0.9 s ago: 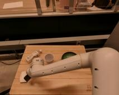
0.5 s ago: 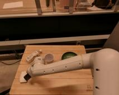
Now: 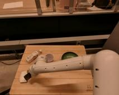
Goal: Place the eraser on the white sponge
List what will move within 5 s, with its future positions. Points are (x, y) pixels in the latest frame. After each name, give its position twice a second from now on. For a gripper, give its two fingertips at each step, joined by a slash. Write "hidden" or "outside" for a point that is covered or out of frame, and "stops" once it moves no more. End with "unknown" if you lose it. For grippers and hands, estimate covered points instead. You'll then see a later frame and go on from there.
black eraser: (30, 74) (30, 74) (29, 74) (29, 73) (28, 73) (27, 73) (26, 73) (26, 73) (26, 74) (26, 73) (26, 76)
white sponge: (24, 77) (24, 77) (24, 77) (24, 77) (24, 77) (24, 77) (24, 77) (23, 77) (23, 77) (23, 77) (24, 81)
robot's right gripper: (29, 75)/(29, 74) (29, 75)/(28, 74) (28, 74)/(28, 73) (27, 74)/(27, 73) (27, 74)/(26, 73) (26, 74)/(25, 73) (25, 73)/(24, 72) (24, 74)/(24, 73) (25, 76)/(23, 72) (27, 80)/(22, 69) (27, 80)/(21, 69)

